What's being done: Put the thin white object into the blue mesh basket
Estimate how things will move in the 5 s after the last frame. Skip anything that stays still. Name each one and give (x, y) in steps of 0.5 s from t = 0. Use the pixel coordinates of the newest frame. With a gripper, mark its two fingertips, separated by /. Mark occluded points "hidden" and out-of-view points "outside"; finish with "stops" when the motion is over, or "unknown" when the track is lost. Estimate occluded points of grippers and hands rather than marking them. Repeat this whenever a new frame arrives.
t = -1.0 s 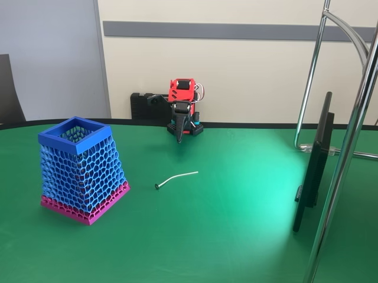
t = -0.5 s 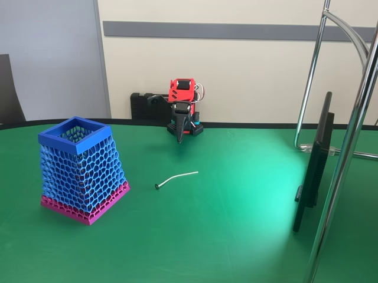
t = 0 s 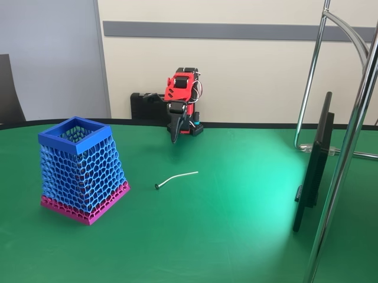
thin white bent rod with round head: (175, 178) (175, 178) (175, 178) (175, 178) (175, 178) (175, 178) (173, 176) (171, 175) (160, 173) (131, 152) (98, 122)
black robot gripper: (174, 143)/(174, 141) (167, 144)/(167, 142) (161, 149)/(164, 149) (164, 158)/(170, 160) (159, 169)/(166, 172) (154, 180)/(162, 183) (155, 183)/(160, 185) (154, 185)/(157, 186) (139, 172)/(143, 174) (114, 132)/(117, 134) (91, 91)/(91, 94)

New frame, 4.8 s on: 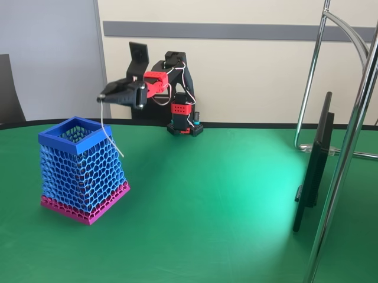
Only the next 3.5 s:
thin white bent rod with round head: (107, 129) (85, 112) (72, 107) (94, 131) hidden hidden hidden hidden
black robot gripper: (98, 97)/(99, 100) (80, 82)/(80, 85) (70, 79)/(69, 82) (96, 107)/(103, 110) (110, 99)/(113, 100) (154, 110)/(156, 111) (178, 139)/(178, 137) (182, 141)/(182, 139)

